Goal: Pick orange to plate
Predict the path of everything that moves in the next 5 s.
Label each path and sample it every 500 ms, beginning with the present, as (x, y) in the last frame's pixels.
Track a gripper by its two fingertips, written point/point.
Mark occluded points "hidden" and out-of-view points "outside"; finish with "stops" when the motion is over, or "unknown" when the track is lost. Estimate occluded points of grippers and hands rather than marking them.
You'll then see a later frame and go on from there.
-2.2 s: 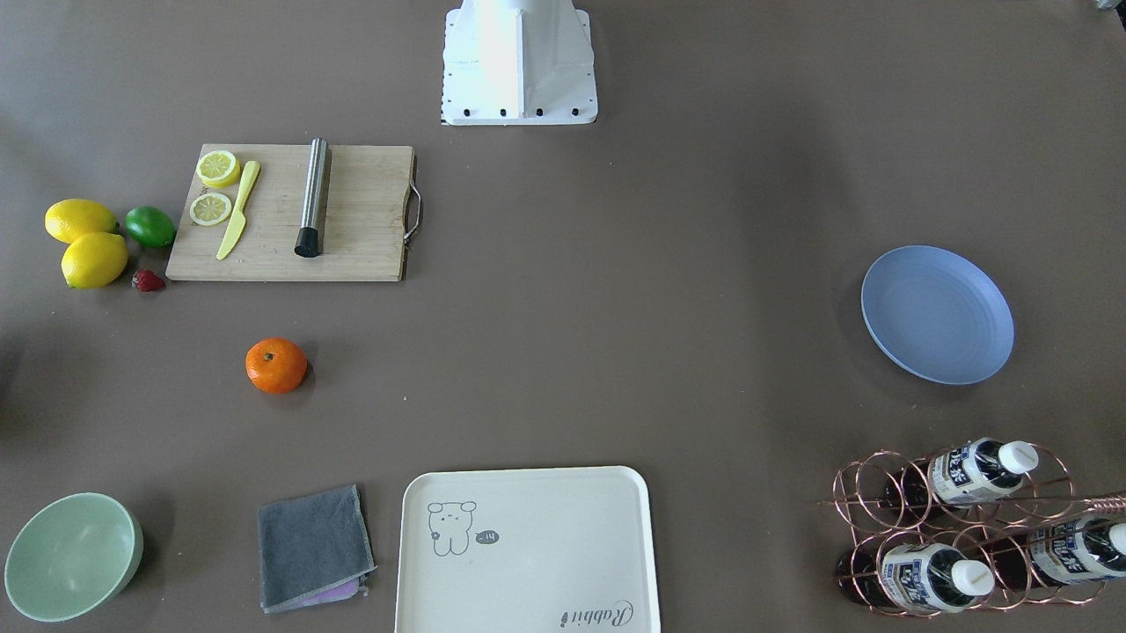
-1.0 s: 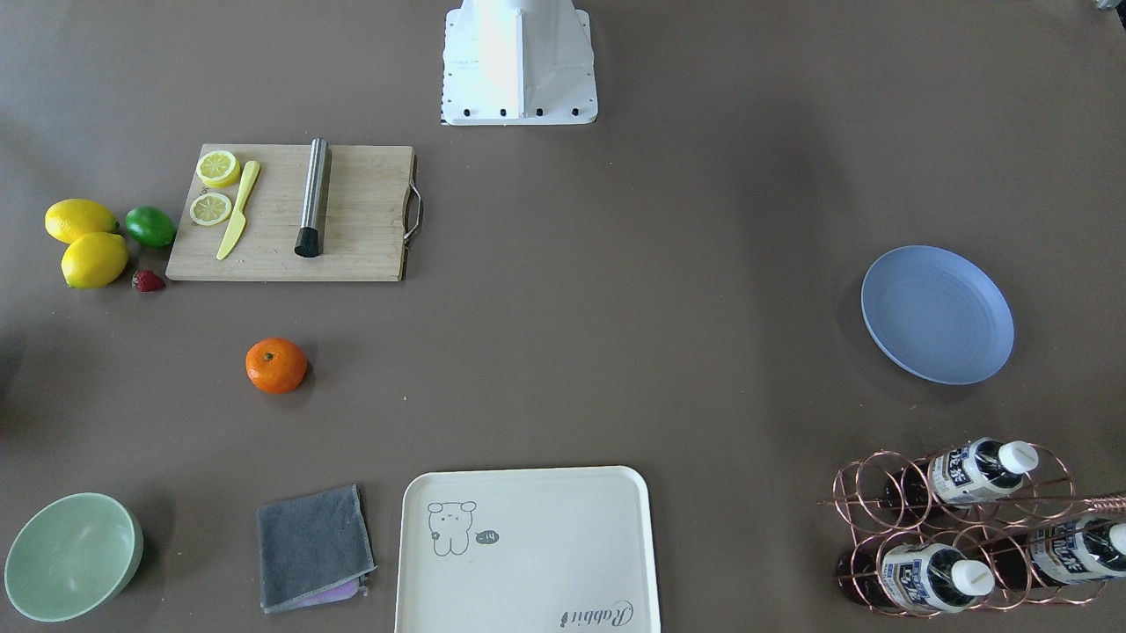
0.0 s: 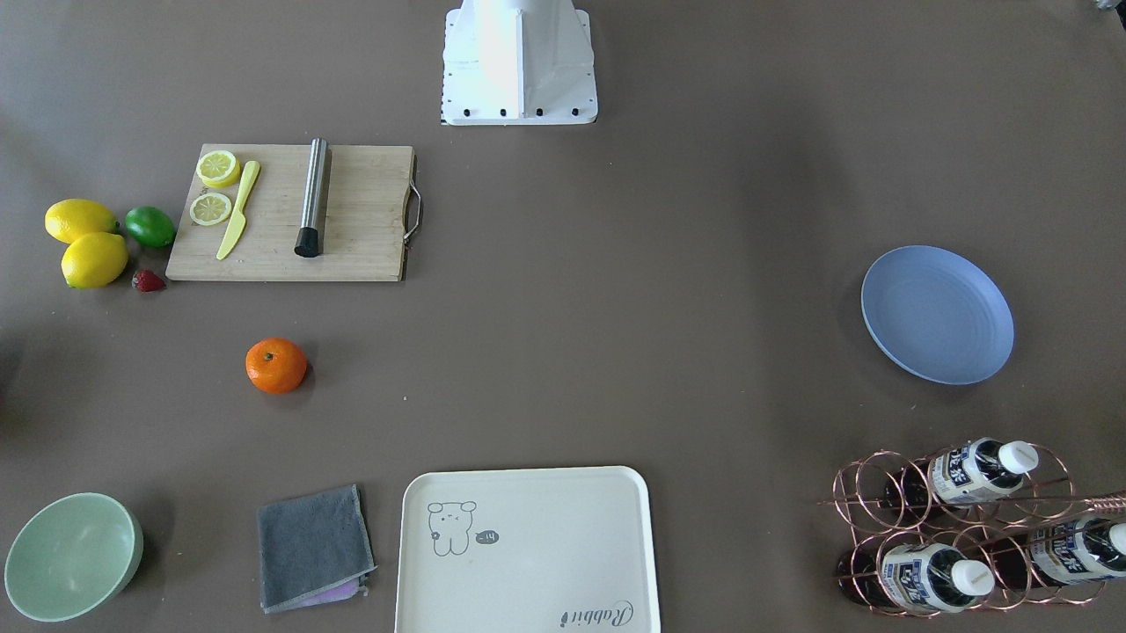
blue plate: (938, 315) (938, 315) (938, 315) (938, 315) (938, 315) (938, 315) (938, 315) (936, 312) (933, 307) (930, 302) (906, 300)
robot's left gripper: outside outside outside outside outside outside/(1077, 300) (1077, 334)/(1018, 316) (1058, 333)/(1000, 314) (1022, 327)/(970, 310) (996, 321)/(981, 316) (973, 311)/(968, 309)
robot's right gripper: outside outside outside outside outside (30, 293)/outside (167, 315)/(98, 312) (234, 324)/(165, 322) (250, 332)/(180, 331) (256, 334)/(187, 333) (259, 335)/(190, 334)

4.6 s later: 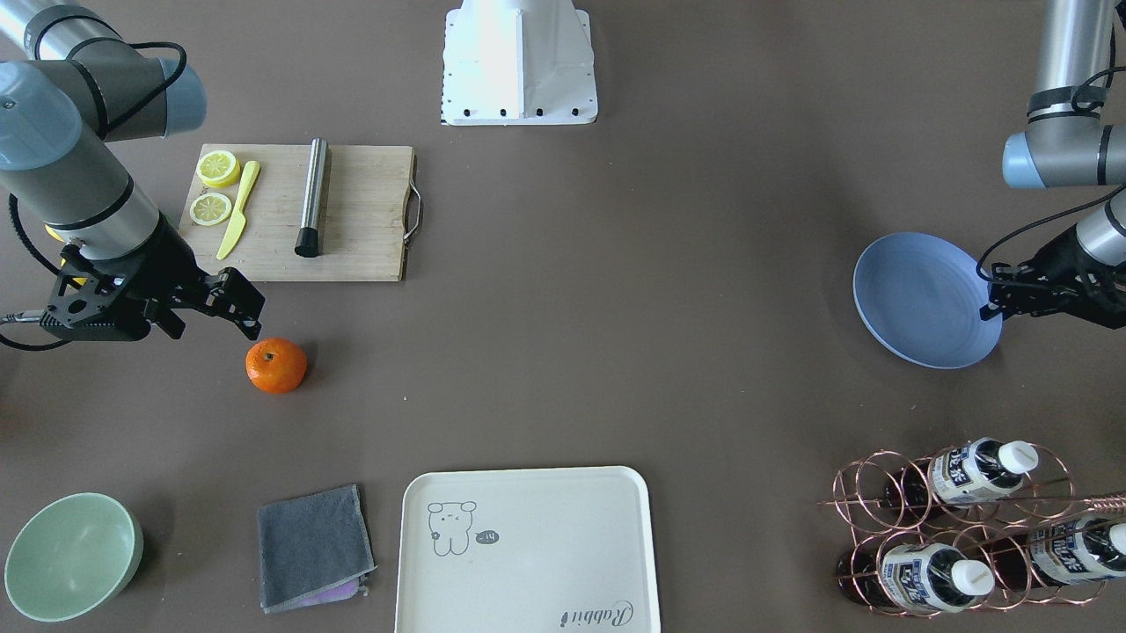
blue plate: (929, 301) (896, 300) (836, 300) (729, 303) (646, 298) (590, 284) (535, 270) (514, 264) (506, 262) (509, 275) (515, 291)
robot's left gripper: (990, 318)/(982, 315) (966, 311)/(963, 309) (924, 313)/(922, 312) (800, 310)/(798, 309) (708, 305)/(705, 304) (618, 276)/(615, 276) (599, 270)/(596, 270) (591, 271)/(588, 270) (575, 266)/(572, 265) (584, 287)/(581, 287) (602, 298)/(579, 295)
robot's right gripper: (257, 334)/(188, 333) (258, 337)/(189, 335) (252, 344)/(184, 341) (259, 360)/(191, 356) (293, 375)/(225, 372) (305, 371)/(239, 368) (308, 370)/(243, 367) (305, 373)/(253, 371) (293, 378)/(240, 376) (291, 372)/(238, 371) (297, 366)/(243, 366)

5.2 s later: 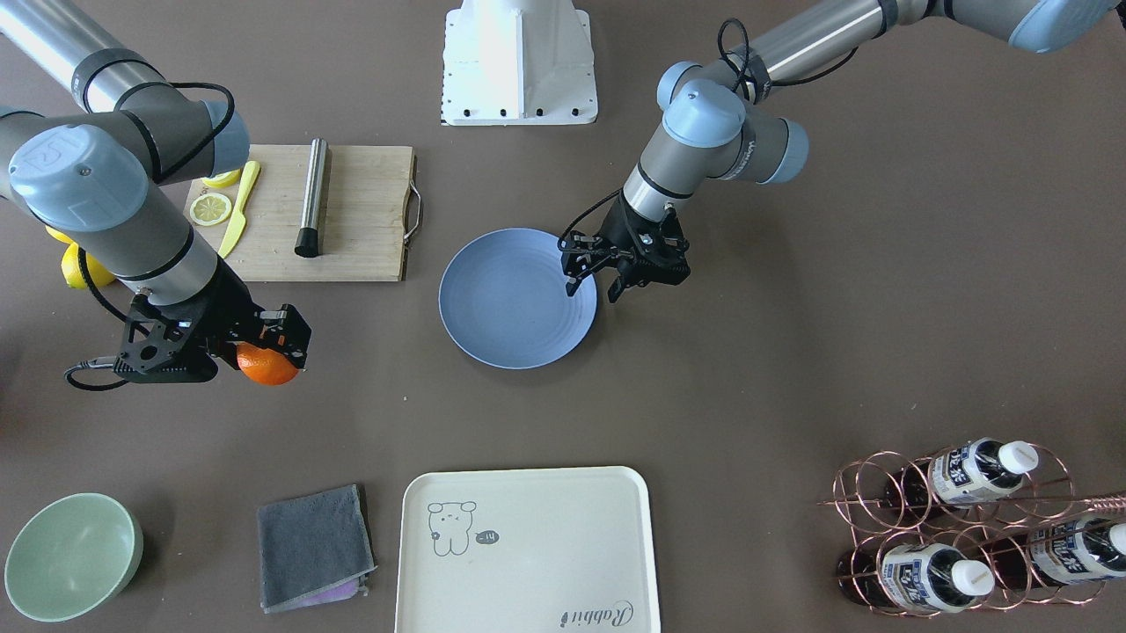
orange: (267, 355) (350, 327) (432, 298) (486, 289) (512, 295) stops
robot's left gripper: (612, 299)/(570, 291) (686, 326)/(623, 312) (818, 333)/(742, 314) (940, 343)/(856, 325) (973, 343)/(887, 327) (983, 347)/(896, 332) (985, 346)/(898, 331) (996, 340)/(912, 328) (1021, 322)/(940, 307) outside/(1061, 280) outside
robot's right gripper: (304, 361)/(250, 362) (366, 337)/(313, 339) (455, 308)/(403, 310) (526, 294)/(476, 295) (538, 302)/(490, 304) (550, 300)/(490, 300) (552, 295)/(485, 292) (415, 307)/(342, 299) (179, 330)/(97, 329) outside outside

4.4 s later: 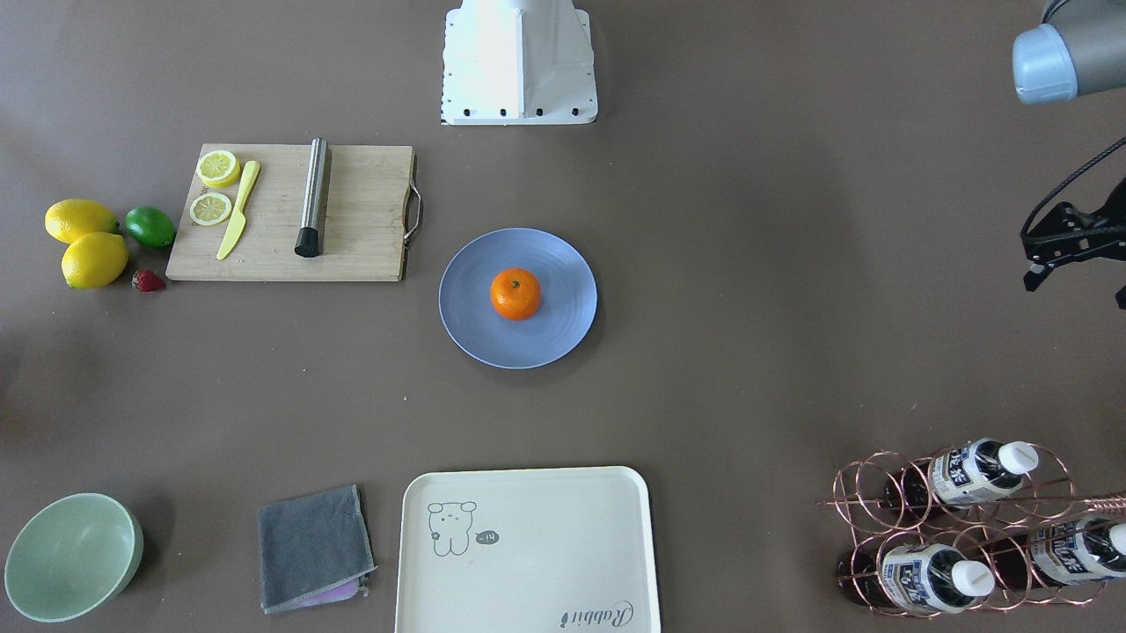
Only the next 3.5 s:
robot's left gripper: (1110, 305)/(1025, 288) outside outside outside stops

